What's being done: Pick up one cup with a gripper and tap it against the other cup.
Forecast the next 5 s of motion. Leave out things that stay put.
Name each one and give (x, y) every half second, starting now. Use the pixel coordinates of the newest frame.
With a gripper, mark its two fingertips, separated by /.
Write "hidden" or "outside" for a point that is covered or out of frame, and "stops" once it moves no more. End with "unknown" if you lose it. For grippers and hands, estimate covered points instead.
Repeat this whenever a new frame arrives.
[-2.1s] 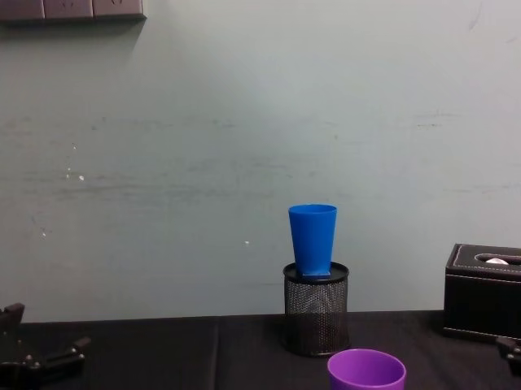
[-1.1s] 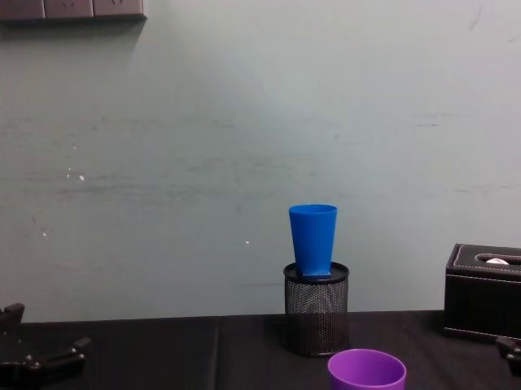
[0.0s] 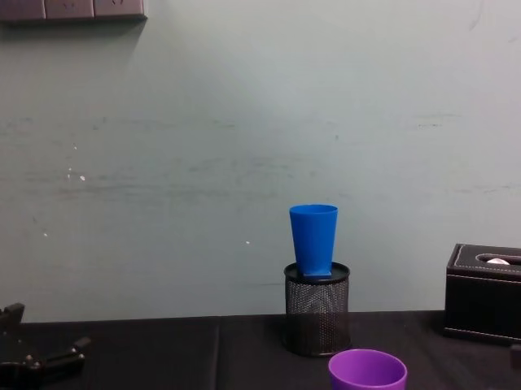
purple plastic cup: (366, 388) (366, 388) (366, 388) (366, 388) (366, 388) (365, 388) (365, 388) (365, 388) (363, 353) (360, 289) (355, 237)
robot's right gripper: outside/(512, 360) outside/(462, 388) outside/(417, 374) outside/(379, 364) outside/(362, 358) outside/(361, 357) outside/(361, 359) outside/(357, 362) (333, 357)/(354, 326) (332, 260)/(351, 241) (326, 201)/(344, 188)

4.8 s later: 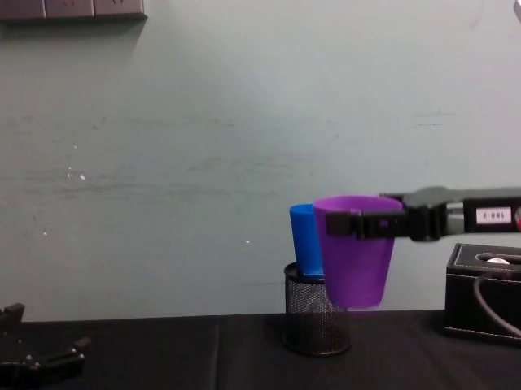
purple plastic cup: (357, 249) (353, 218) stops
robot's right gripper: (328, 222)/(346, 207) (325, 192)/(342, 179) stops

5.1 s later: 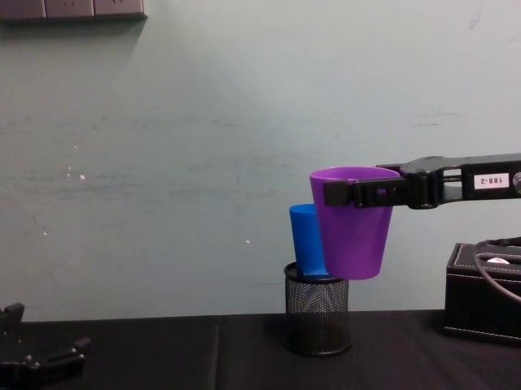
purple plastic cup: (354, 221) (354, 221) (355, 228) (359, 232) (353, 225) (341, 218) (332, 215) (325, 211) (323, 209) stops
robot's right gripper: (326, 195)/(343, 182) (326, 195)/(343, 182) (324, 199)/(342, 185) (333, 216)/(358, 204) (325, 203)/(356, 194) (313, 198)/(345, 190) (306, 195)/(338, 188) (299, 191)/(330, 183) (298, 188)/(328, 181) stops

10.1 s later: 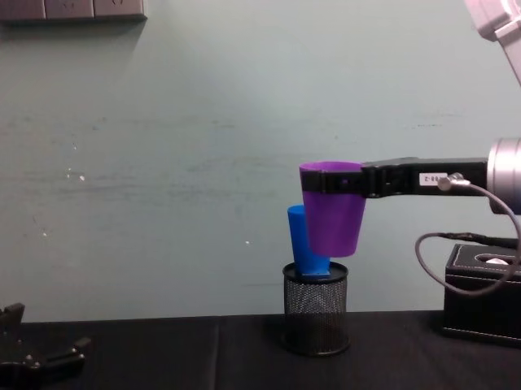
purple plastic cup: (333, 208) (346, 239) (354, 265) (356, 276) stops
robot's right gripper: (305, 182)/(334, 174) (316, 210)/(345, 201) (324, 241)/(353, 227) (324, 254)/(352, 237) stops

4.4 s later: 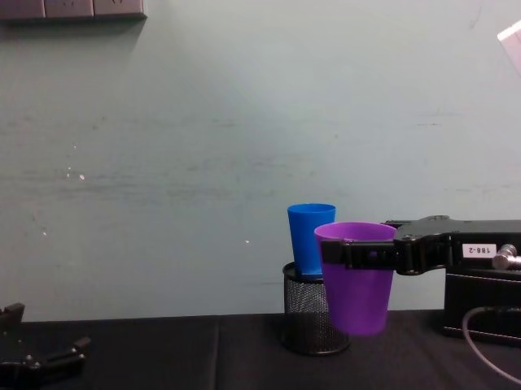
purple plastic cup: (357, 276) (357, 276) (357, 276) (357, 276) (356, 277) (358, 286) (369, 319) (373, 344) (377, 370) (381, 388) (382, 388)
robot's right gripper: (324, 252)/(353, 236) (324, 252)/(353, 236) (324, 252)/(353, 236) (324, 252)/(353, 236) (324, 252)/(353, 236) (323, 259)/(351, 242) (340, 309)/(366, 285) (350, 378)/(374, 345) outside/(374, 367) outside/(375, 366) outside/(379, 360)

